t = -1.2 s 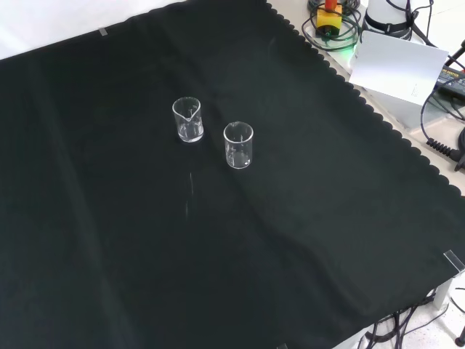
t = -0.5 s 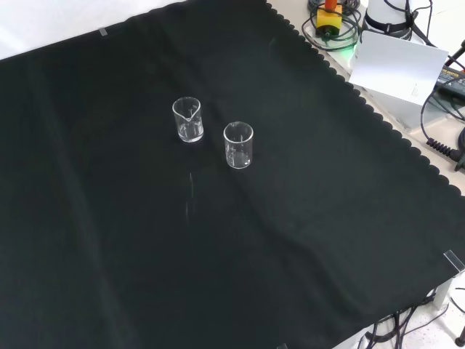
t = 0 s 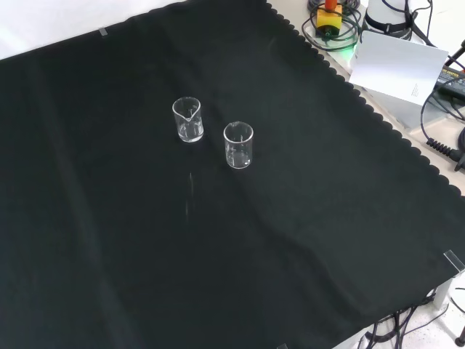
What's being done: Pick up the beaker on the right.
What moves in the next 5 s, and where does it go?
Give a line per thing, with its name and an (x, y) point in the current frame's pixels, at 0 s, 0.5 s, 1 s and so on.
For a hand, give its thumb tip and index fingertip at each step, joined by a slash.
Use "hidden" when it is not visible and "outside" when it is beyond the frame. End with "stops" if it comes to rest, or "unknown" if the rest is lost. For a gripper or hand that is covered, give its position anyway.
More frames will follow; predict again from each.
robot hand: outside outside (210, 28)/(159, 12) (210, 43)/(158, 30) (210, 62)/(156, 51) (213, 75)/(159, 67) (218, 87)/(164, 83) (217, 95)/(164, 93) (214, 101)/(160, 99) (211, 106)/(158, 105) (210, 109)/(159, 109)

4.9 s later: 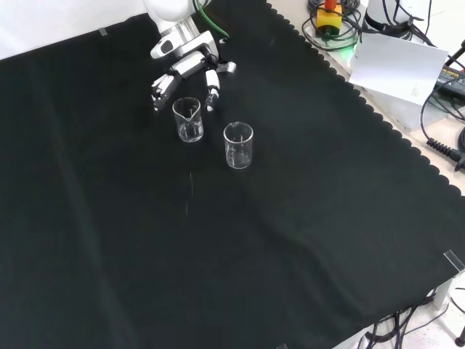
clear glass beaker: (188, 119) (188, 119) (188, 119) (188, 119) (188, 119) (188, 119) (189, 120) (189, 120) (191, 121) (191, 114) (186, 100)
robot hand: (210, 109)/(158, 108) (210, 111)/(161, 111) (210, 113)/(161, 113) (212, 115)/(162, 115) (211, 117)/(162, 117) (208, 120)/(164, 120) (208, 122)/(165, 122) (207, 124)/(167, 125) (209, 125)/(174, 127) (209, 121)/(176, 121) (206, 108)/(169, 106)

